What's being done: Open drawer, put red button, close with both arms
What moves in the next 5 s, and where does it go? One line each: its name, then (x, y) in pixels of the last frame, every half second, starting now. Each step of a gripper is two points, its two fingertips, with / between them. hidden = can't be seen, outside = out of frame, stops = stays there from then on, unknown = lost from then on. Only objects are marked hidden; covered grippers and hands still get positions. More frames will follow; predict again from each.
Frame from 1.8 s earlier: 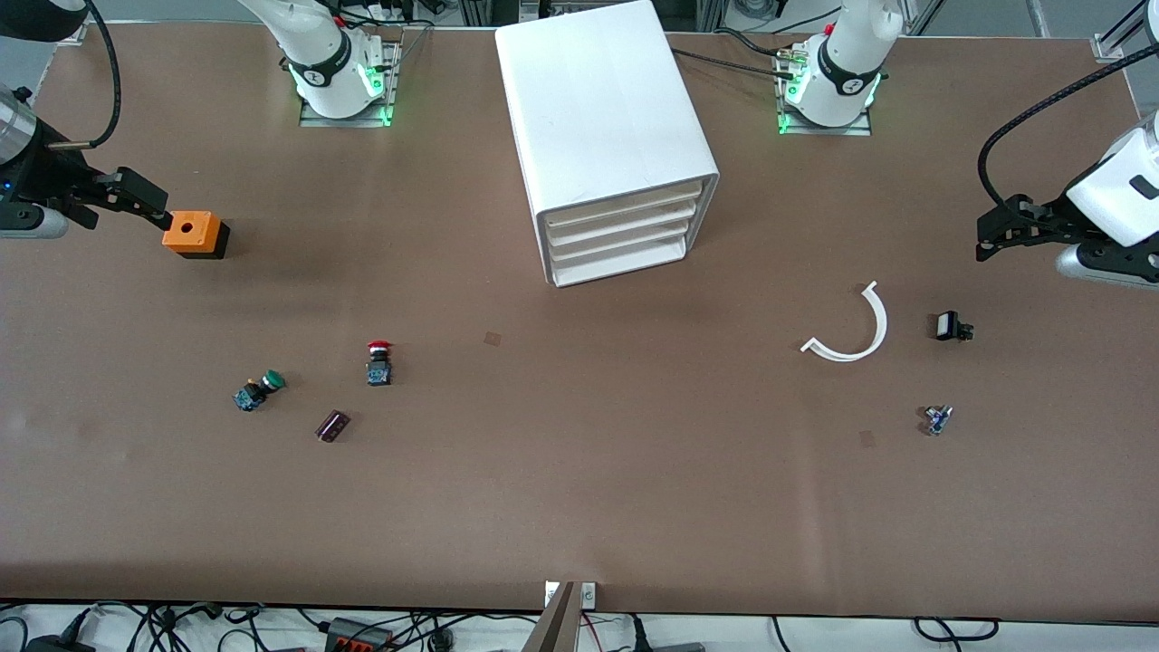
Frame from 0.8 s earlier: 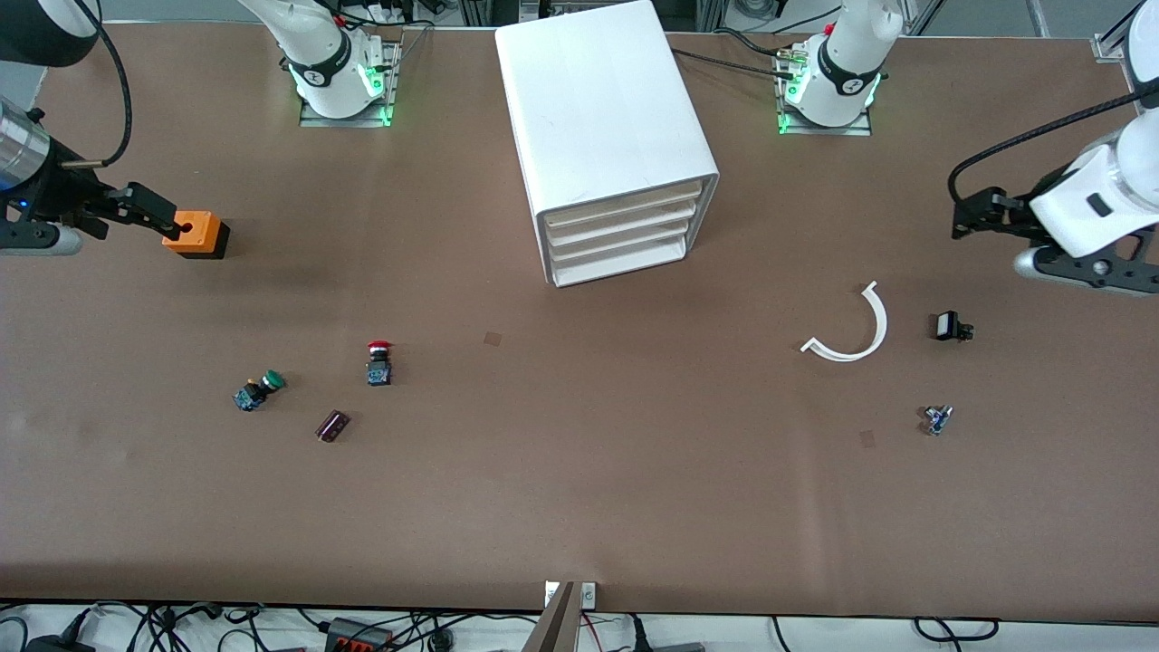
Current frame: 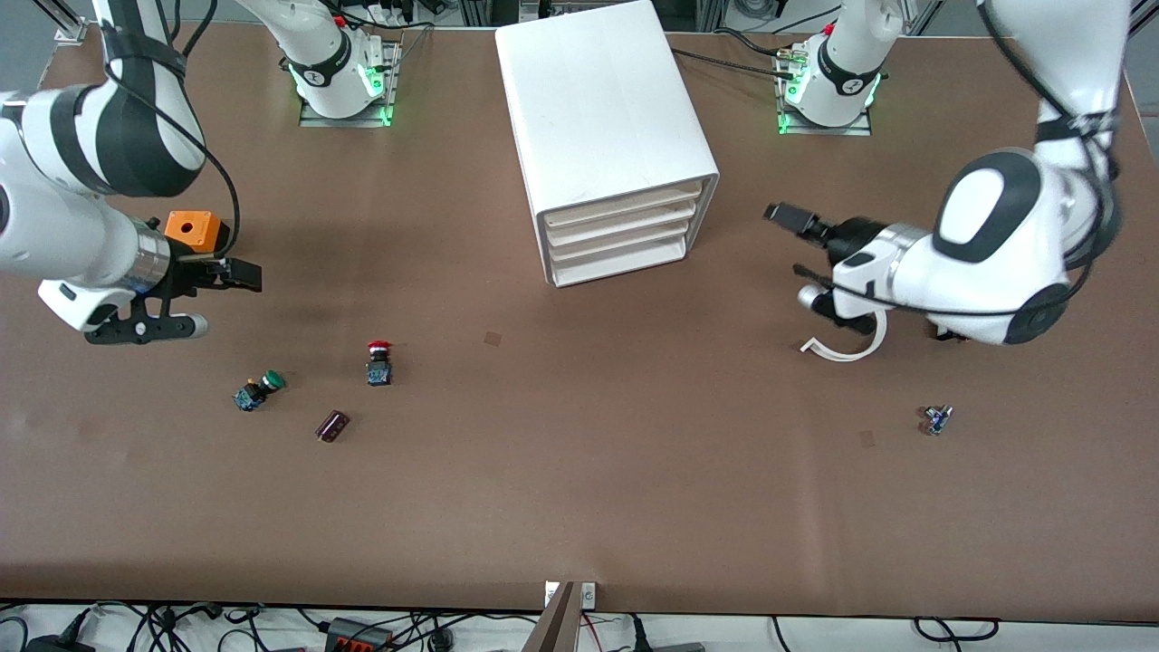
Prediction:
white drawer: (607, 130) (607, 130) (607, 130) (607, 131) (620, 185) (631, 229) stops
robot's left gripper: (770, 208)/(808, 230) (691, 238)/(708, 265) (660, 216)/(667, 241) (646, 215)/(648, 223) (670, 265)/(670, 269) (690, 292)/(695, 312) (764, 296)/(788, 326) (823, 313)/(867, 335) (871, 325)/(929, 336) (866, 325)/(923, 336) (853, 333)/(909, 344)
robot's right gripper: (195, 289)/(255, 285) (252, 326)/(306, 319) (319, 371)/(369, 360) (336, 371)/(384, 360) (354, 363)/(399, 354) (359, 362)/(393, 354) (365, 369)/(384, 364) (379, 384)/(401, 375) (488, 335)/(511, 324) (593, 261)/(616, 252) (601, 270)/(623, 263)

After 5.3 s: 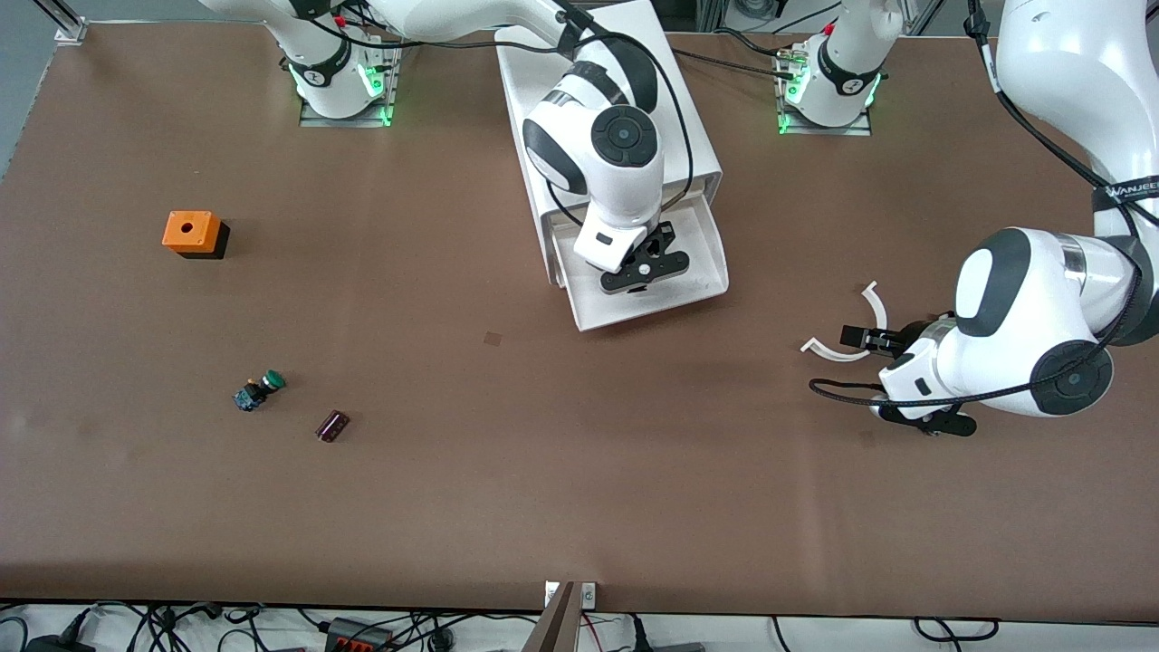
red push button: hidden hidden (637, 268) (637, 268) (637, 268) (627, 241) hidden hidden hidden hidden hidden
white drawer: (632, 232) (632, 232) (632, 232) (632, 232) (632, 232) (622, 200) (611, 152) (608, 139) stops
robot's left gripper: (847, 335)/(902, 347) (841, 341)/(895, 351) (822, 346)/(874, 357) (748, 355)/(798, 361) (650, 341)/(699, 337) (615, 291)/(663, 286) (601, 252)/(649, 246) (605, 246)/(653, 240) (721, 320)/(776, 312) (867, 332)/(936, 336) (949, 277)/(1020, 288)
robot's right gripper: (616, 269)/(638, 263) (619, 266)/(643, 259) (594, 282)/(647, 269) (509, 336)/(570, 332) (396, 366)/(457, 373) (285, 375)/(351, 378) (167, 357)/(238, 355) (106, 327)/(178, 329) (98, 307)/(168, 310) (88, 280)/(159, 283) (70, 262)/(142, 264)

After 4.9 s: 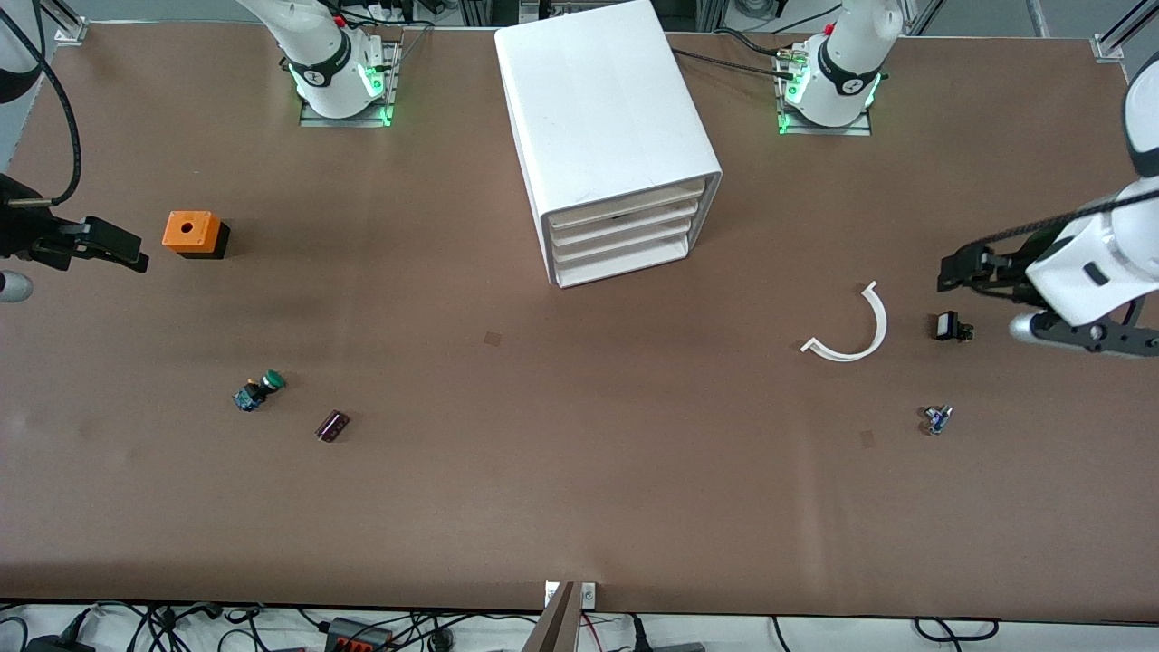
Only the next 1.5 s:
robot's left gripper: (941, 285)/(1009, 296) (959, 241)/(1033, 251) stops

